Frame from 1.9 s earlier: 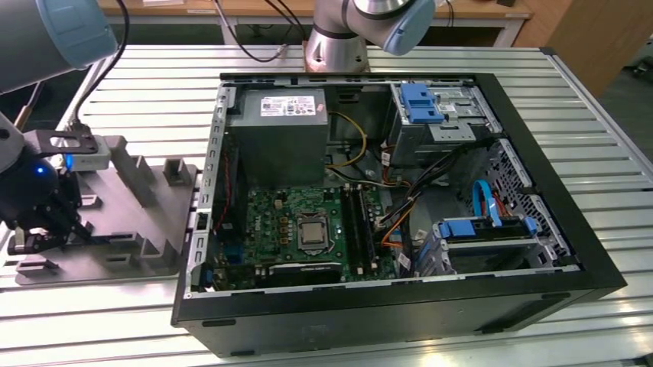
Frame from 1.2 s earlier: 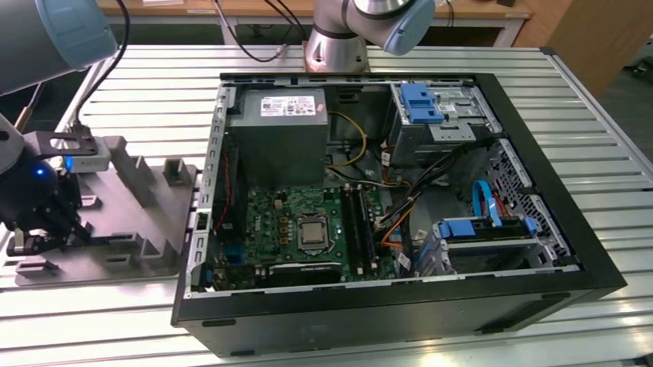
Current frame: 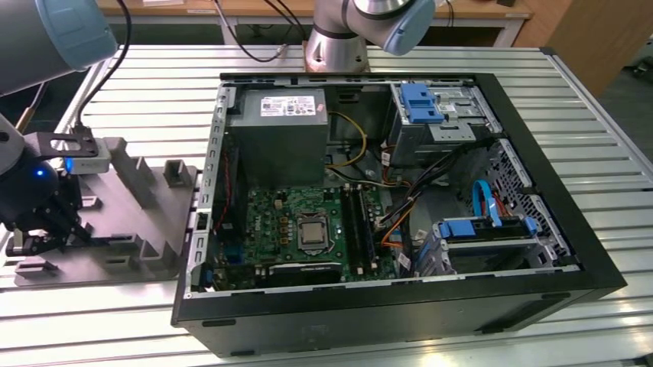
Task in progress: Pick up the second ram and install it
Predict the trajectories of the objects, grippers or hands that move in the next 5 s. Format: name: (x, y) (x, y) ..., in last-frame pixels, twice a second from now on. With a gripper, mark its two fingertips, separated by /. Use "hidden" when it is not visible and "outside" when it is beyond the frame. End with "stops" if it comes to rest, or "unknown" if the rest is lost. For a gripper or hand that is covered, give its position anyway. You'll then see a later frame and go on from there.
RAM stick: (84, 244) (84, 244) (84, 244) (83, 243) (82, 243) (81, 243) (81, 243) (81, 243) (76, 240) (70, 235) (62, 229)
gripper: (86, 245)/(86, 246) (87, 245)/(86, 246) (87, 245)/(86, 246) (86, 244)/(85, 245) (85, 244)/(85, 245) (85, 244)/(85, 245) (85, 244)/(85, 245) (85, 244)/(85, 245) (82, 242)/(82, 243) (77, 238)/(77, 238) (70, 232)/(70, 233)

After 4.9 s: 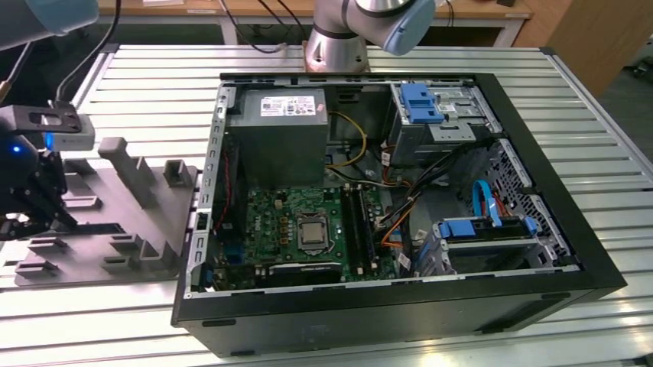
RAM stick: (63, 230) (57, 224) (49, 215) (39, 205) (32, 198) (24, 190) (17, 183) (8, 174) (2, 166) (0, 159) (0, 157)
gripper: (72, 233)/(71, 234) (64, 227)/(64, 228) (54, 219)/(54, 220) (44, 211)/(43, 212) (34, 202)/(33, 203) (24, 195)/(24, 196) (16, 188)/(15, 189) (5, 179)/(5, 180) outside outside outside

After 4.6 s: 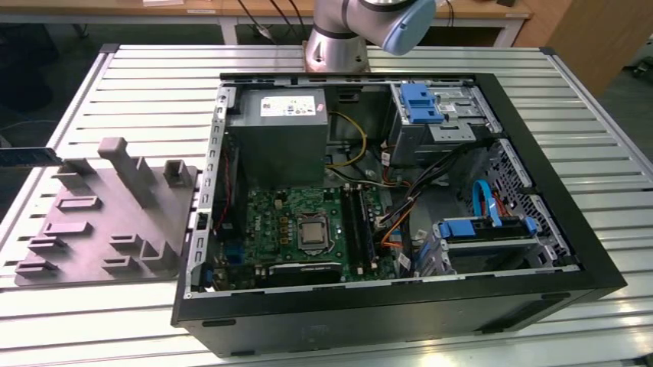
RAM stick: (0, 158) (0, 157) (0, 156) (0, 155) (0, 154) (0, 153) (2, 152) (5, 152) (9, 152) (12, 152) (29, 152)
gripper: outside outside outside outside outside outside outside outside outside (10, 157)/(9, 158) (26, 157)/(26, 158)

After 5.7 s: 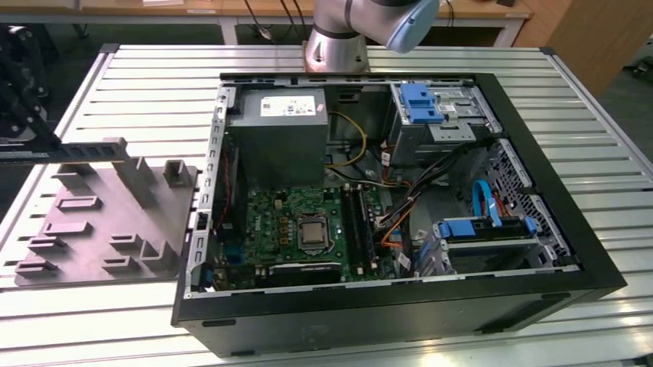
RAM stick: (53, 153) (70, 154) (88, 154) (108, 154) (129, 155) (152, 155) (174, 155) (196, 155) (219, 155) (241, 155) (263, 154)
gripper: (52, 158)/(51, 159) (71, 158)/(71, 159) (90, 159)/(90, 160) (111, 159)/(111, 160) (132, 159)/(132, 160) (154, 159)/(154, 160) (176, 159)/(176, 160) (199, 158)/(199, 159) (222, 158)/(222, 159) (244, 158)/(244, 159) (266, 158)/(266, 159)

